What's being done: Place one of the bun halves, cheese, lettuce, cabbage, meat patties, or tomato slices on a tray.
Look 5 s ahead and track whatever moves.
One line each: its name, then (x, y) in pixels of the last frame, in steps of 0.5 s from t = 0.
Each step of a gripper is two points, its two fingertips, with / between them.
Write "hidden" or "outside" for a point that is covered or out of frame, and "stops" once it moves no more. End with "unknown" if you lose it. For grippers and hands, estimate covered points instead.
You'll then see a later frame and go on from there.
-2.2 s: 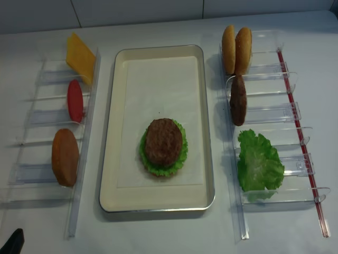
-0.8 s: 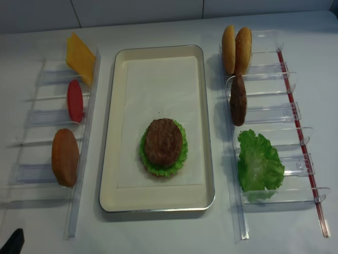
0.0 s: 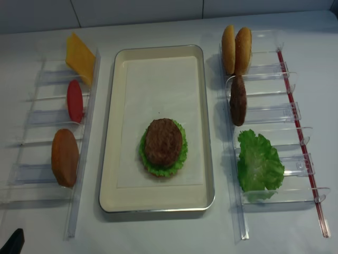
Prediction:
orange-yellow square cheese slice: (81, 59) (81, 59) (81, 59) (81, 59) (81, 59) (81, 59) (81, 59) (81, 59) (82, 59) (82, 59) (76, 46)
black robot gripper: (20, 229)/(22, 231) (24, 209)/(27, 246) (25, 143)/(31, 173) (27, 70)/(43, 88) (52, 35)/(64, 31) (71, 24)/(79, 10) (78, 25)/(83, 10) (82, 37)/(86, 21) (82, 43)/(85, 29) (80, 44)/(82, 36) (73, 30)/(75, 24)

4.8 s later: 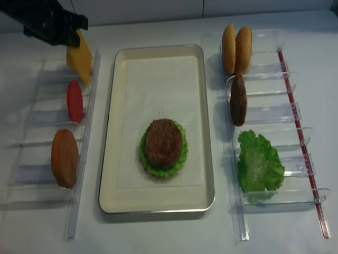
orange-yellow square cheese slice: (80, 55) (70, 37) (64, 42) (59, 72) (90, 97) (139, 104) (169, 108) (174, 119) (171, 128) (167, 134) (163, 137)
black robot gripper: (78, 41)/(80, 35) (67, 20)/(69, 14) (61, 24)/(62, 17) (55, 57)/(57, 49) (84, 86)/(84, 78) (133, 93)/(131, 86) (163, 95)/(160, 88) (169, 105)/(166, 98) (166, 114)/(163, 107) (159, 121)/(158, 114) (156, 124)/(155, 118)

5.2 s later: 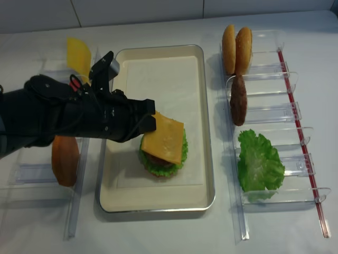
black robot gripper: (155, 125)/(154, 119) (154, 126)/(154, 120) (152, 128)/(153, 122) (149, 132)/(163, 122) (144, 134)/(162, 123) (117, 122)/(131, 110) (93, 113)/(108, 99) (42, 111)/(63, 96) outside outside outside

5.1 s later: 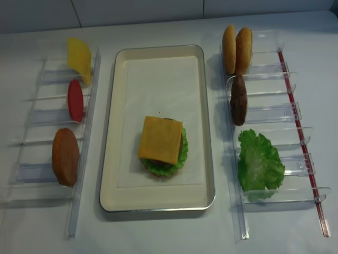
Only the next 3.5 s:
black robot gripper: outside (8, 229)/(41, 250) (3, 229)/(37, 244) (13, 232)/(29, 236) (24, 231)/(26, 233) stops

